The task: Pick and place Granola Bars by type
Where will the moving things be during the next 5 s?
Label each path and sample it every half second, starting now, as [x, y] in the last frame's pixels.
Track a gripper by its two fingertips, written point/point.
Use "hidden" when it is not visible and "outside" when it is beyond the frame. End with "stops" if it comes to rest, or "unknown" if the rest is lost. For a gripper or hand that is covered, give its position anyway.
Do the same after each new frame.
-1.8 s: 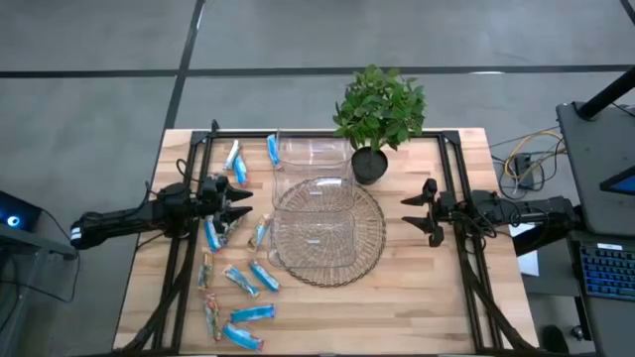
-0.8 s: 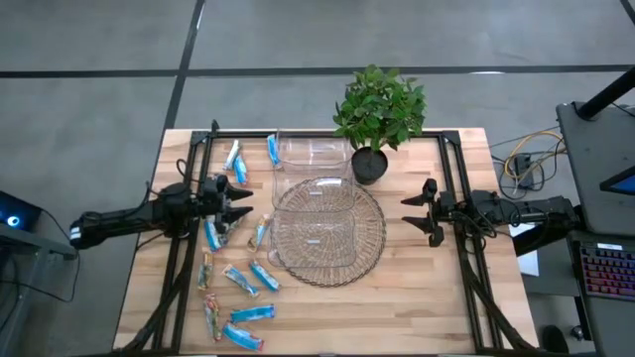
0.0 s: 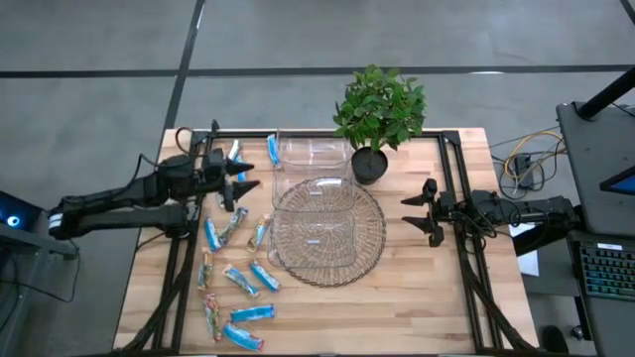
robot's left gripper: [260, 168]/[265, 182] [258, 133]/[270, 147] [240, 116]/[257, 118] [238, 120]/[253, 116] [250, 127]/[264, 123] [254, 136]/[267, 130] [261, 146]/[273, 140] [261, 146]/[273, 140] [265, 151]/[276, 144] stops

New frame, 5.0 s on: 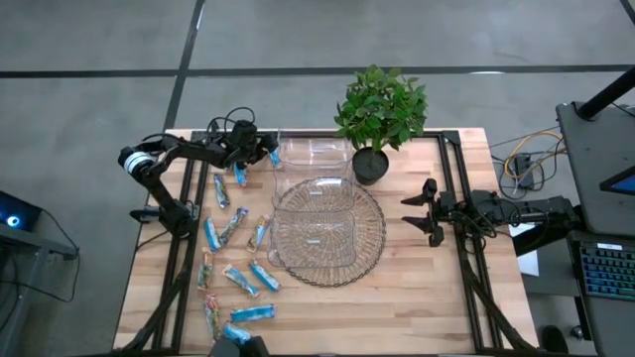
blue granola bar: [273, 150] [273, 150] [273, 150] [271, 148] [255, 131] [230, 143] [238, 163] [286, 191] [329, 233] [336, 241] [337, 244]
robot's left gripper: [267, 152]/[277, 146] [268, 152]/[275, 147] [270, 151]/[272, 150] [270, 149]/[270, 149] [252, 130]/[252, 130] [222, 144]/[222, 144] [236, 166]/[236, 166] [284, 188]/[284, 188] [329, 224]/[329, 224] [333, 232]/[333, 232] [337, 239]/[337, 239]

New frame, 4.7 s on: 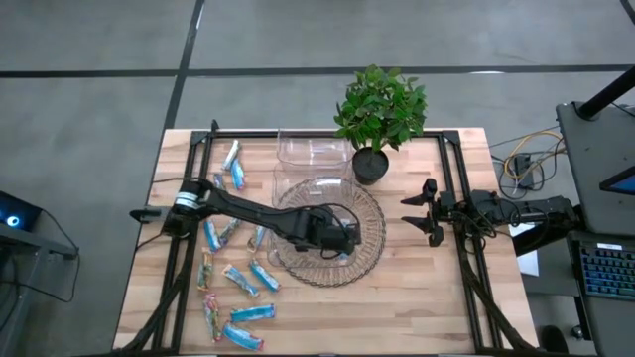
robot's left gripper: [340, 236]/[340, 236] [337, 240]/[337, 240] [334, 238]/[342, 237] [326, 213]/[336, 213] [301, 189]/[309, 192] [268, 163]/[280, 169] [236, 140]/[253, 147] [224, 142]/[240, 147] [226, 148]/[241, 154] stops

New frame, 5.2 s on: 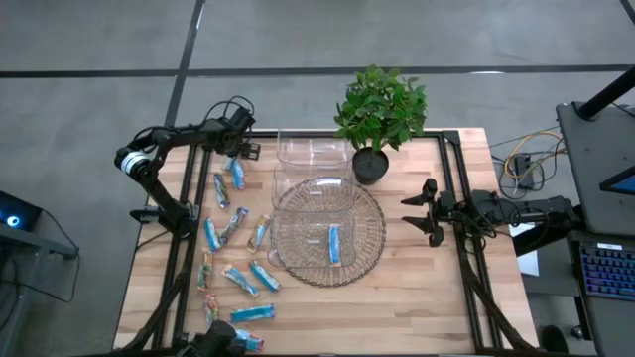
white and blue granola bar: [231, 155] [232, 153] [233, 145] [238, 162] [249, 196] [265, 214] hidden [315, 236] [316, 238] [319, 240] [320, 242]
robot's left gripper: [231, 151]/[241, 153] [235, 151]/[235, 152] [229, 139]/[229, 139] [243, 157]/[243, 157] [256, 192]/[256, 192] [272, 213]/[272, 213] [302, 218]/[302, 218] [315, 231]/[315, 231] [322, 235]/[322, 235] [326, 233]/[326, 233] [323, 230]/[330, 231]

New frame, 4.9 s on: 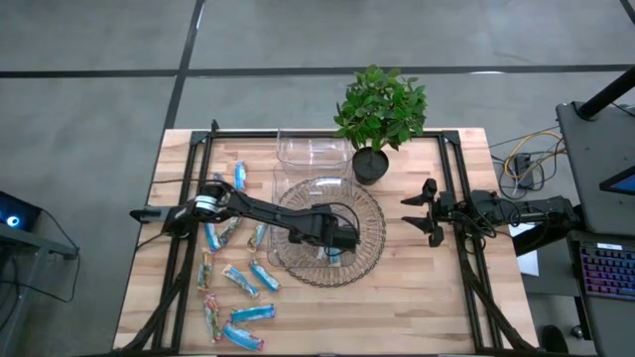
robot's left gripper: [324, 230]/[329, 231] [324, 228]/[333, 227] [339, 224]/[349, 221] [319, 211]/[328, 213] [284, 199]/[294, 203] [250, 210]/[260, 213] [247, 223]/[256, 226] [248, 229]/[256, 231] [244, 231]/[252, 233] [249, 234]/[256, 237] [252, 236]/[259, 238]

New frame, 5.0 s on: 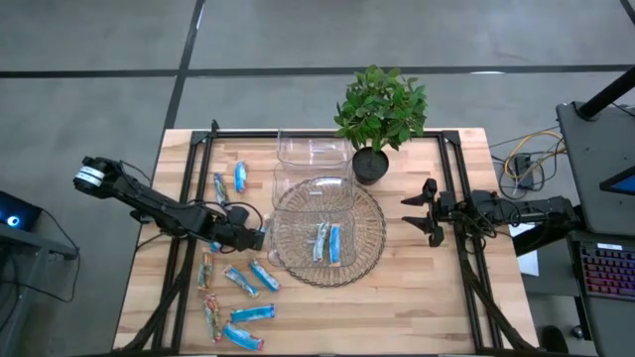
tan granola bar: [259, 233] [255, 227] [251, 221] [250, 218] [264, 220] hidden hidden hidden hidden hidden hidden
robot's left gripper: [252, 236]/[259, 238] [253, 236]/[253, 236] [249, 230]/[249, 230] [245, 220]/[245, 220] [264, 223]/[264, 223] [287, 228]/[287, 228] [298, 236]/[298, 236] [310, 242]/[310, 242] [316, 245]/[316, 245] [316, 246]/[316, 246] [311, 245]/[320, 246]

